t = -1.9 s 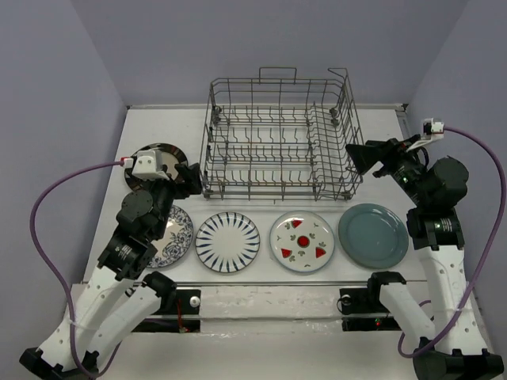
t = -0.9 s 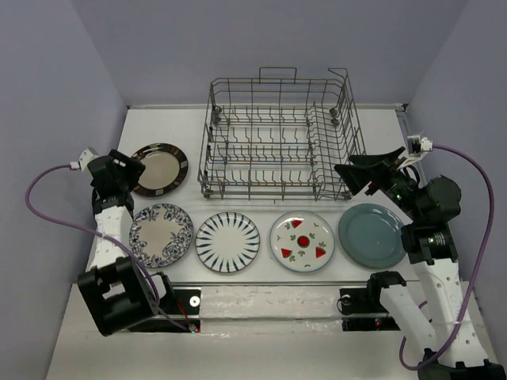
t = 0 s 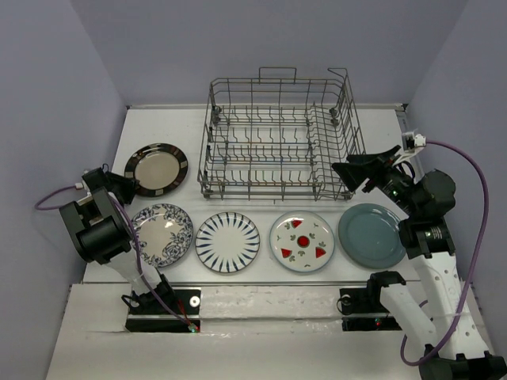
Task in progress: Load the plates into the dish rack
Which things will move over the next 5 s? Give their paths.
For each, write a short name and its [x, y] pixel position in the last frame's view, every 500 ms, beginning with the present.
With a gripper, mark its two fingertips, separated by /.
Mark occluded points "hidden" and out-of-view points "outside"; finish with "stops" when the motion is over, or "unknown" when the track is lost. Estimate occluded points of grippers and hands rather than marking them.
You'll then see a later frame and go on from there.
dark-rimmed cream plate: [156, 169] [158, 162] [153, 150] [143, 135] [183, 131] [222, 144] [239, 149] [285, 115] [311, 96] [305, 104] [301, 110]
robot's left gripper: [134, 189]/[137, 180] [135, 180]/[135, 178] [137, 174]/[137, 174] [120, 153]/[120, 153] [148, 135]/[148, 135] [189, 145]/[189, 145] [197, 153]/[206, 153] [209, 165]/[231, 178] [202, 172]/[228, 183] stops
robot's right gripper: [334, 162]/[346, 155] [333, 161]/[345, 155] [326, 163]/[336, 157] [289, 162]/[295, 155] [260, 131]/[270, 124] [252, 142]/[261, 136] [258, 145]/[258, 145] [306, 104]/[306, 104] [329, 86]/[329, 86] [319, 98]/[319, 98] [308, 101]/[319, 100]

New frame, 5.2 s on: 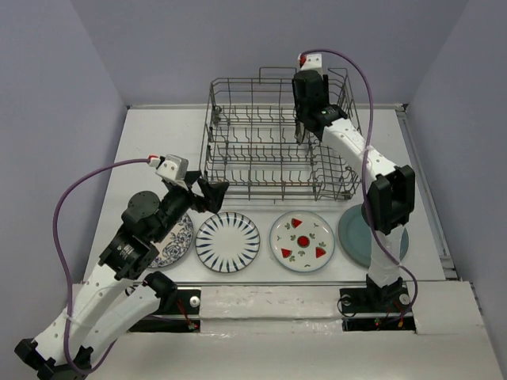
blue-striped white plate: [227, 242] [227, 242] [227, 242] [227, 242] [227, 242] [236, 242] [247, 237] [250, 213] [248, 204] [256, 199] [259, 198]
robot's left gripper: [201, 172]/[227, 182] [197, 171]/[225, 179] [192, 169]/[220, 176] [191, 170]/[219, 176] [191, 170]/[219, 176] [194, 170]/[222, 178] [210, 173]/[233, 183] [204, 184]/[227, 188] [219, 199]/[233, 201] [230, 193]/[232, 193] [237, 200]/[238, 201]
robot's right gripper: [309, 97]/[322, 96] [279, 137]/[282, 137] [263, 237]/[269, 235] [257, 249]/[262, 248] [256, 244]/[258, 244] [266, 241]/[266, 241] [276, 227]/[276, 227] [280, 201]/[280, 201] [279, 193]/[279, 193] [280, 183]/[282, 183] [273, 196]/[274, 195]

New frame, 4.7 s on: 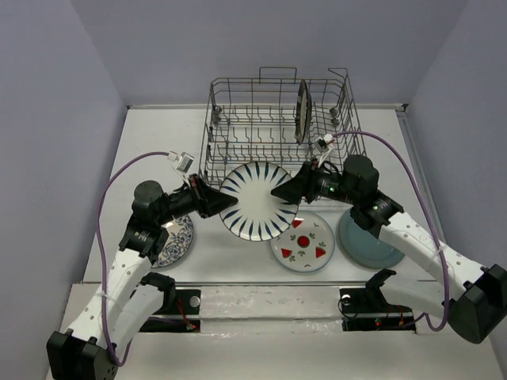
blue-striped white plate: [258, 201] [259, 196] [266, 153] [278, 93] hidden hidden hidden [279, 116] stops
robot's left gripper: [235, 197]/[236, 197] [233, 194]/[237, 199] [186, 173]/[211, 179] [192, 182]/[217, 189] [192, 184]/[218, 191] [192, 184]/[218, 191] [193, 184]/[219, 191] [206, 187]/[229, 195] [248, 222]/[262, 227] [260, 237]/[272, 238] [269, 236]/[275, 236]
robot's right gripper: [271, 191]/[278, 187] [274, 195]/[274, 195] [274, 137]/[275, 137] [290, 82]/[291, 82] [290, 92]/[291, 92] [285, 98]/[287, 98] [281, 112]/[285, 111] [274, 98]/[297, 98] [285, 138]/[302, 136] [293, 164]/[307, 161] [290, 170]/[303, 167]

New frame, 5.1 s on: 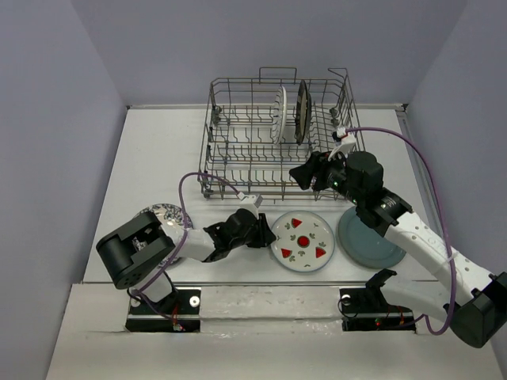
watermelon-patterned plate: [302, 241] [294, 239] [277, 236] [268, 235] [266, 227] [255, 197] [253, 125] hidden hidden hidden hidden
robot's left gripper: [270, 235]/[276, 236] [271, 233]/[271, 233] [248, 227]/[248, 227] [235, 219]/[236, 219] [236, 210]/[237, 210] [212, 170]/[234, 178] [174, 174]/[204, 177] [175, 177]/[204, 182] stops
robot's right gripper: [290, 170]/[303, 167] [287, 179]/[301, 174] [283, 206]/[296, 198] [282, 217]/[295, 209] [282, 223]/[284, 219] [276, 199]/[276, 198] [268, 118]/[269, 118] [261, 87]/[262, 87] [269, 90]/[270, 90] [269, 106]/[269, 105] [271, 113]/[271, 113]

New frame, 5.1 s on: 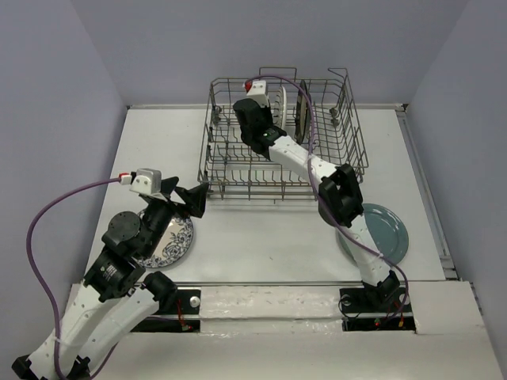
blue floral plate: [159, 235] [159, 235] [159, 235] [159, 235] [159, 235] [155, 238] [185, 249] [209, 220] [228, 204] [240, 192] [240, 191]
robot's left gripper: [179, 177]/[207, 183] [178, 176]/[207, 181] [171, 175]/[201, 177] [158, 175]/[188, 173] [159, 175]/[189, 173] [162, 175]/[193, 174] [170, 174]/[200, 175] [181, 168]/[210, 171] [183, 172]/[210, 174] [201, 185]/[224, 189] [219, 184]/[220, 185]
robot's right gripper: [271, 113]/[271, 113] [264, 115]/[276, 114] [232, 146]/[234, 145] [205, 230]/[211, 228] [189, 234]/[196, 235] [185, 236]/[185, 236] [215, 241]/[215, 241] [239, 217]/[239, 217] [261, 199]/[261, 199] [271, 188]/[271, 188] [270, 184]/[270, 184]

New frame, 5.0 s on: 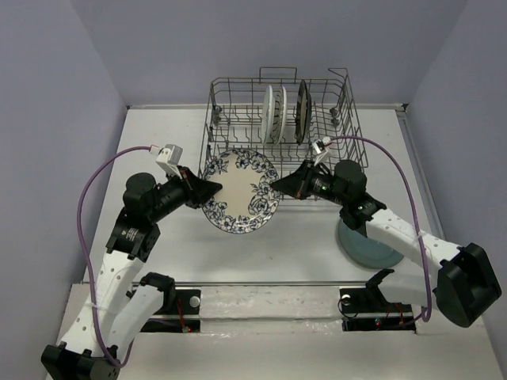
blue floral plate: [240, 191] [249, 204] [246, 173] [239, 120] [232, 85] [244, 91] [248, 96] [244, 91] [240, 98] [237, 110] [241, 112]
robot's left gripper: [219, 184]/[220, 185] [229, 192]/[230, 193] [195, 174]/[218, 181] [170, 182]/[198, 184] [180, 185]/[207, 191] [183, 186]/[210, 193] [183, 186]/[210, 193] [183, 186]/[210, 193] [183, 186]/[210, 193] [184, 186]/[211, 193] [179, 185]/[206, 189]
robot's right gripper: [270, 184]/[270, 184] [265, 195]/[266, 193] [266, 176]/[266, 176] [266, 112]/[267, 112] [245, 85]/[246, 85] [252, 91]/[254, 91] [251, 96]/[253, 96] [246, 90]/[248, 90] [244, 98]/[246, 98] [241, 113]/[242, 113] [232, 111]/[247, 111]

